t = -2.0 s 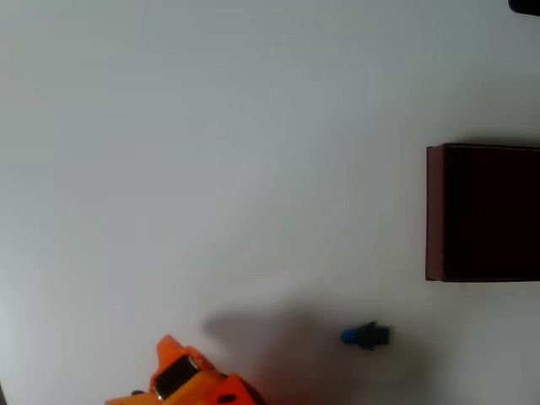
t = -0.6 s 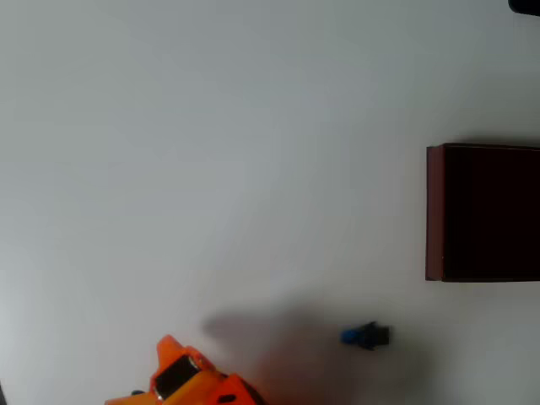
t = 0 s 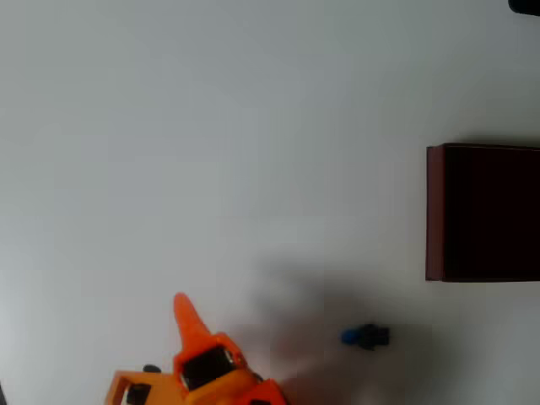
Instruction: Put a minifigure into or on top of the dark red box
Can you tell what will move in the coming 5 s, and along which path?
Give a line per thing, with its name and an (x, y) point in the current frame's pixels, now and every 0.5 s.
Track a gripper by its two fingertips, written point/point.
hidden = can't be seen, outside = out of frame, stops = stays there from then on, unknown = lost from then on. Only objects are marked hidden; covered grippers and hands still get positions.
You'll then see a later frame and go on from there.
gripper: (198, 315)/(187, 298) (225, 258)/(226, 235) (334, 275)/(352, 256) (366, 295)/(374, 281) (383, 338)/(399, 304) (380, 354)/(402, 288) (379, 364)/(400, 287) (371, 356)/(383, 282) (368, 354)/(377, 300) (352, 364)/(359, 316) (370, 378)/(388, 333)

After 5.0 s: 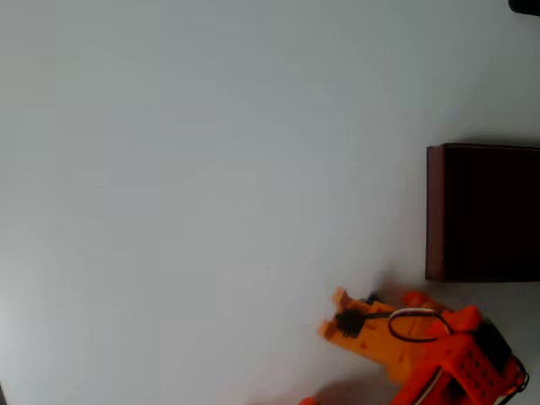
blue and black minifigure: hidden (366, 315) (364, 311) (369, 304) hidden hidden (397, 212) (397, 212) (397, 212) hidden hidden
gripper: (370, 378)/(388, 333) (372, 319)/(375, 318) (369, 332)/(388, 336) (344, 335)/(375, 349) (342, 322)/(376, 337) (348, 315)/(364, 321) (351, 316)/(351, 316) (341, 284)/(364, 292) (379, 246)/(404, 256) (386, 227)/(408, 238) (367, 240)/(390, 255)

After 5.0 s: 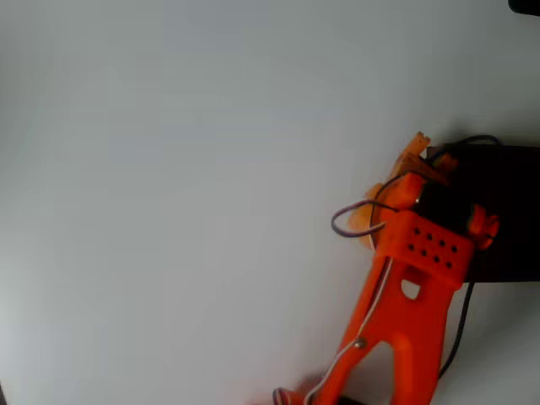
gripper: (367, 240)/(390, 255) (373, 214)/(393, 229) (363, 199)/(381, 210) (374, 216)/(395, 227) (374, 239)/(396, 251) (367, 240)/(389, 252) (368, 238)/(385, 248) (366, 238)/(373, 242) (392, 228)/(400, 231) (479, 231)/(487, 232) (479, 229)/(514, 229)

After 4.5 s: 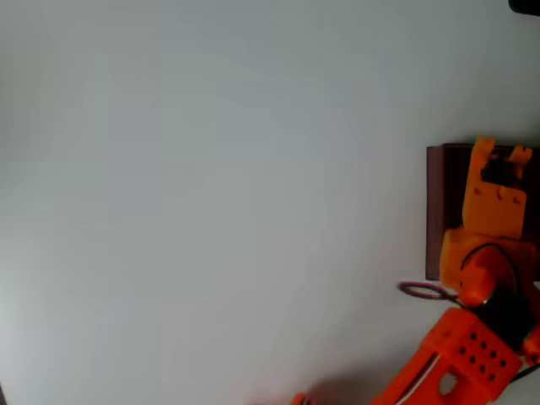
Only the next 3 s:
gripper: (479, 231)/(487, 232) (479, 229)/(514, 229) (311, 215)/(315, 211) (170, 302)/(170, 301) (182, 328)/(182, 328) (172, 340)/(172, 340) (186, 332)/(186, 332)

